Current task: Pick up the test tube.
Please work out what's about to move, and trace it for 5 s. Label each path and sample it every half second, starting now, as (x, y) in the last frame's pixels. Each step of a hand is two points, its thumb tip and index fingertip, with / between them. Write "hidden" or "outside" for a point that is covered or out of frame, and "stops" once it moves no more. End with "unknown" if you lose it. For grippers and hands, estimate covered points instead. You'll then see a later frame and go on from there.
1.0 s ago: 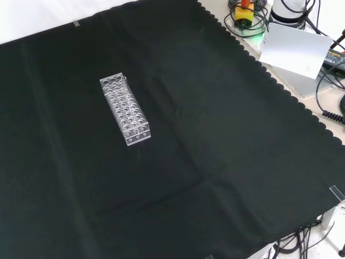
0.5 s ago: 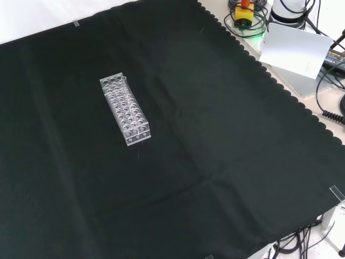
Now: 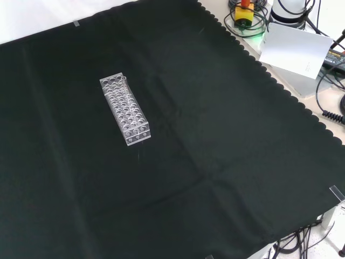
white robot hand: outside outside outside (136, 16)/(93, 8) (130, 34)/(91, 30) (125, 52)/(88, 52) (126, 67)/(93, 71) (132, 77)/(103, 83) (136, 81)/(110, 88) (136, 81)/(113, 87) (134, 81)/(114, 86)

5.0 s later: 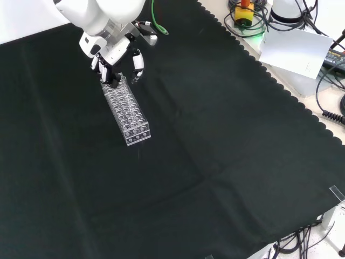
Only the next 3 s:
clear glass test tube: (127, 92) (127, 92) (128, 92) (125, 90) (124, 88) (122, 83) (120, 77)
white robot hand: (134, 81)/(114, 86) (134, 84)/(114, 88) (134, 85)/(120, 88) (130, 83)/(115, 85) (129, 80)/(116, 83) (126, 75)/(113, 78) (124, 69)/(110, 71)

